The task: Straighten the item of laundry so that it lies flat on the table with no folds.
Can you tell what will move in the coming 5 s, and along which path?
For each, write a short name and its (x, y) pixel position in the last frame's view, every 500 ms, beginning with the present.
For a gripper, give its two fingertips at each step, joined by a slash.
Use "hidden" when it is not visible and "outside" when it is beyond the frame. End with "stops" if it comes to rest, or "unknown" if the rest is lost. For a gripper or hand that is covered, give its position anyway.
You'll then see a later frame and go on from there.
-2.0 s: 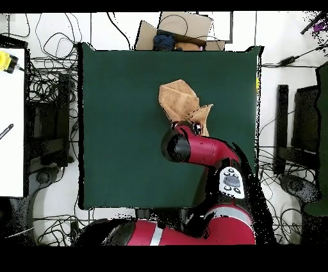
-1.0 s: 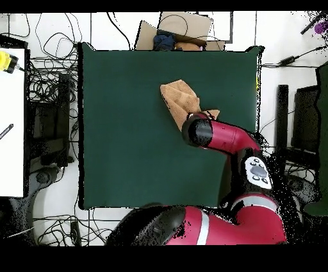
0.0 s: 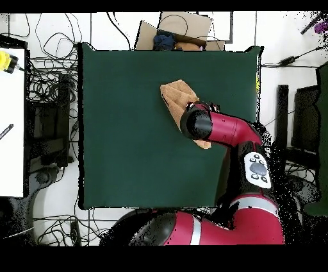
tan towel: (190, 113) (190, 113) (190, 113) (189, 113) (189, 112) (187, 111) (187, 110) (188, 110) (186, 111) (179, 115) (176, 123)
gripper: (199, 104)/(209, 105) (198, 106)/(208, 107) (195, 111)/(204, 111) (194, 109)/(204, 110) (192, 107)/(201, 108) (184, 101)/(193, 102) (185, 100)/(194, 101) (189, 99)/(189, 99) (189, 99)/(189, 99) (179, 105)/(180, 105) (166, 116)/(166, 116)

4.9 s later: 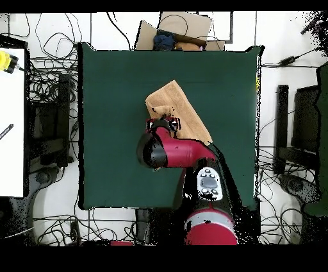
tan towel: (176, 122) (175, 127) (175, 129) (175, 130) (175, 131) (175, 131) (174, 131) (173, 129) stops
gripper: (166, 115)/(167, 115) (169, 121)/(169, 121) (163, 130)/(163, 130) (157, 138)/(157, 138) (160, 142)/(160, 142) (163, 143)/(164, 143) (163, 143)/(164, 143) (163, 143)/(173, 143) (164, 142)/(175, 142) (170, 142)/(180, 142) (179, 144)/(189, 144)

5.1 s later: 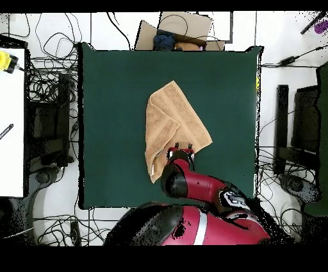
gripper: (179, 144)/(188, 144) (167, 144)/(176, 143) (158, 139)/(168, 139) (156, 138)/(166, 138) (159, 137)/(169, 137) (162, 137)/(172, 137) (158, 140)/(168, 140) (160, 140)/(170, 140) (164, 137)/(174, 138) (162, 133)/(172, 134) (163, 131)/(172, 132)

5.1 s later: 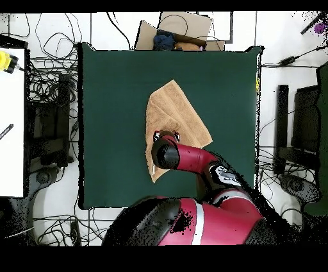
tan towel: (173, 128) (173, 128) (174, 128) (174, 128) (169, 128) (164, 125) (174, 123) (176, 122) stops
gripper: (163, 131)/(172, 132) (164, 131)/(171, 131) (168, 130)/(168, 130) (168, 130)/(168, 130) (162, 131)/(163, 131) (158, 125)/(158, 125) (167, 124)/(168, 124) (168, 124)/(178, 125) (168, 124)/(178, 125) (180, 119)/(189, 121) (181, 118)/(190, 119)

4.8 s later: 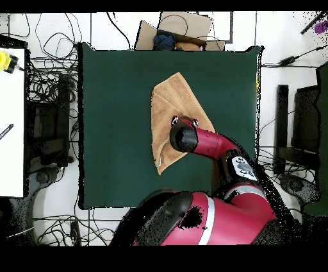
tan towel: (177, 122) (177, 122) (176, 122) (176, 122) (176, 122) (176, 122) (176, 122) (174, 122) (174, 122) (172, 122) (169, 122)
gripper: (181, 118)/(190, 119) (181, 118)/(190, 119) (175, 116)/(184, 117) (173, 116)/(182, 116) (175, 116)/(181, 116) (178, 115)/(178, 115) (176, 115)/(176, 115) (155, 115)/(155, 115) (153, 118)/(153, 118) (142, 121)/(142, 121) (132, 118)/(132, 118)

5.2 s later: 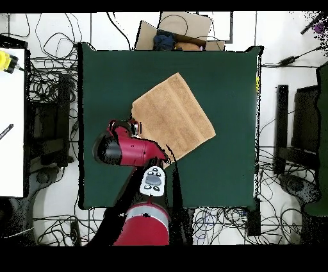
gripper: (132, 119)/(132, 119) (129, 121)/(138, 121) (133, 120)/(143, 120) (142, 127)/(153, 129) (136, 136)/(148, 138) (146, 136)/(158, 138) (167, 127)/(179, 130) (173, 123)/(184, 124) (177, 127)/(187, 129) (179, 131)/(189, 133) (179, 132)/(189, 133)

